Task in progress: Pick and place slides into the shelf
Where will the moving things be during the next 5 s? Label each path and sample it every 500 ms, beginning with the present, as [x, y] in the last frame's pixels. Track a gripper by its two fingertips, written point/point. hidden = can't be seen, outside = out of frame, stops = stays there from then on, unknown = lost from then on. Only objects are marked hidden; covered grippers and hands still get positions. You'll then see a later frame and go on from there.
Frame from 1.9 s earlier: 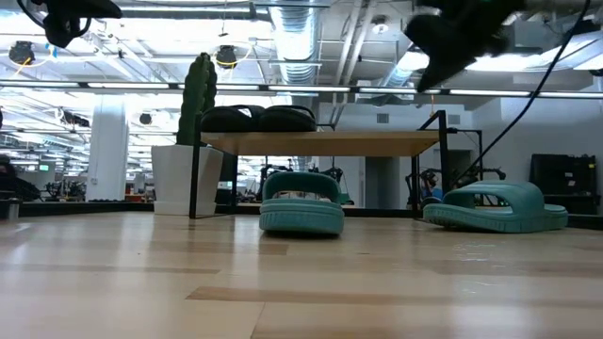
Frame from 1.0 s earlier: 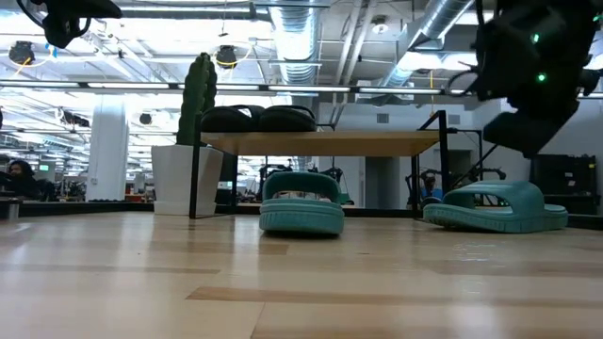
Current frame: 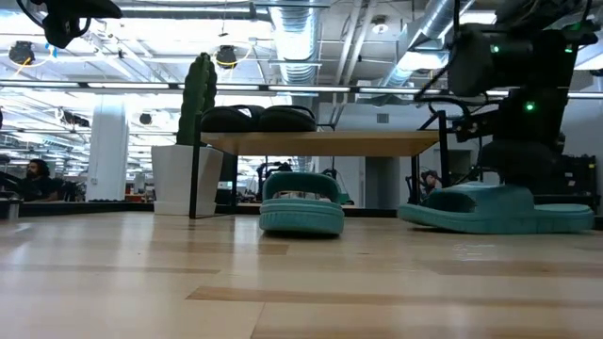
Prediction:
teal slide sandal: [496, 210] [488, 211] [480, 213] [479, 213] [480, 214] [470, 211] stops
robot's right gripper: [512, 213]/[512, 213] [453, 174]/[453, 174] [448, 155]/[448, 155] [555, 170]/[555, 170] [575, 221]/[575, 221] [576, 243]/[576, 243] [572, 225]/[572, 225] [567, 184]/[567, 184] [496, 169]/[491, 172] [482, 156]/[473, 166] [515, 182]/[492, 189]

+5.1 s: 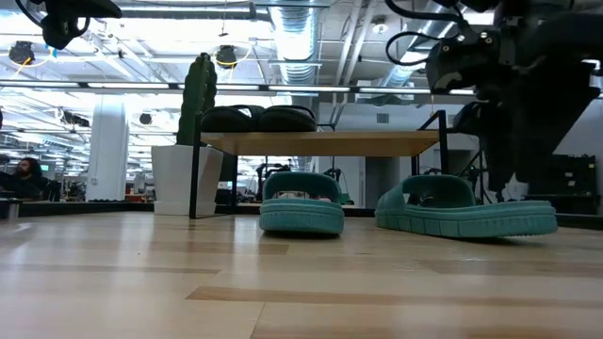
teal slide sandal: [465, 210] [465, 212] [465, 212] [468, 212] [449, 203] [490, 168] [509, 116] [500, 76] [457, 41] [396, 38] [381, 60]
robot's right gripper: [519, 182]/[496, 188] [545, 260]/[521, 254] [530, 264]/[511, 257] [521, 261]/[517, 260] [497, 210]/[496, 210] [553, 153]/[552, 153] [571, 25]/[570, 25] outside outside outside [371, 39]/[371, 39]

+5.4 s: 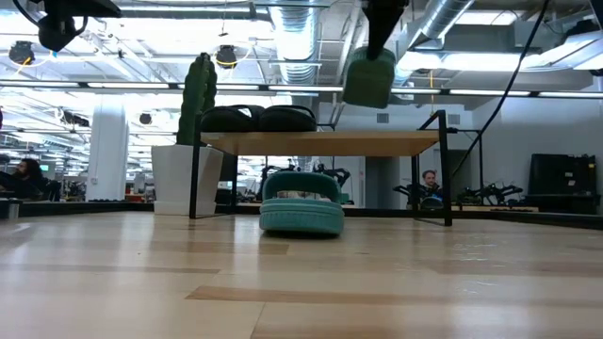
teal slide sandal: [369, 78] [361, 93] [354, 109] [349, 114] [342, 113] stops
robot's right gripper: [371, 60]/[371, 60] [361, 102]/[361, 102] [359, 107]/[359, 107] [350, 106]/[350, 106] [343, 105]/[343, 105] [337, 103]/[337, 103] [337, 104]/[337, 103] [338, 104]/[338, 104] [333, 103]/[333, 103] [323, 86]/[321, 87] [332, 146]/[326, 145]

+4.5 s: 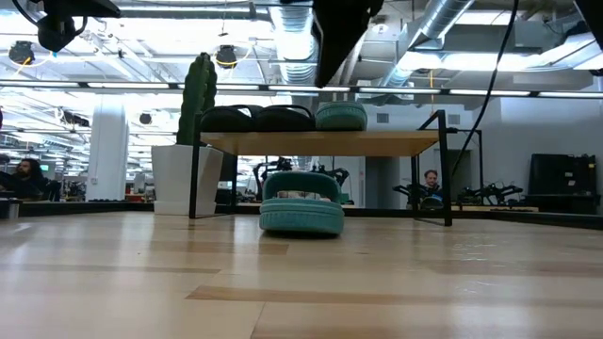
teal slide sandal: [301, 204] [301, 204] [301, 204] [301, 204] [301, 204] [301, 206] [301, 206] [300, 205] [311, 205] [324, 206] [333, 208]
robot's right gripper: [323, 86]/[321, 87] [332, 146]/[326, 145] [328, 171]/[320, 172] [297, 152]/[291, 157] [298, 176]/[293, 180] [309, 199]/[302, 201] [297, 246]/[290, 253] [297, 251]/[297, 251] [325, 216]/[325, 216] [358, 204]/[358, 204] [355, 201]/[350, 203]

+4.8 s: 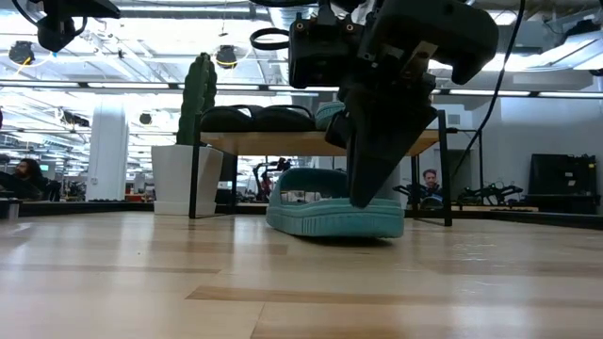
teal slide sandal: [333, 207] [333, 209] [334, 211] [334, 211] [335, 211] [399, 203] [455, 193] [462, 139] [434, 73] [402, 18] [381, 14]
robot's right gripper: [356, 202]/[353, 203] [380, 208]/[373, 211] [393, 247]/[380, 248] [377, 269]/[367, 264] [371, 266]/[370, 266] [444, 202]/[444, 202] [521, 192]/[521, 192] [513, 80]/[513, 80] outside outside outside

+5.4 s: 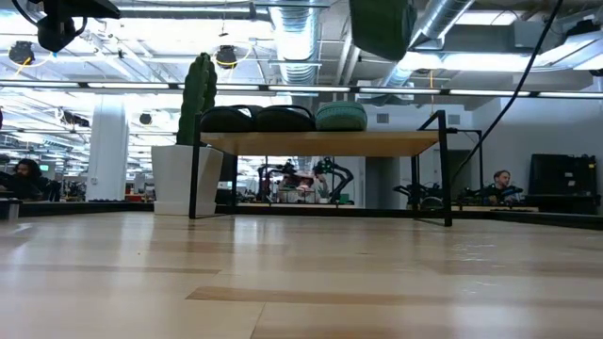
teal slide sandal: [382, 19] [381, 49] [381, 80] [384, 102] [394, 111] stops
robot's right gripper: outside [405, 24]/[405, 24] [389, 53]/[389, 53] [374, 82]/[374, 82] [385, 97]/[385, 97] [392, 96]/[392, 96] [393, 94]/[393, 94] [393, 96]/[393, 96] [395, 99]/[394, 98] [397, 97]/[396, 94] [429, 90]/[429, 90]

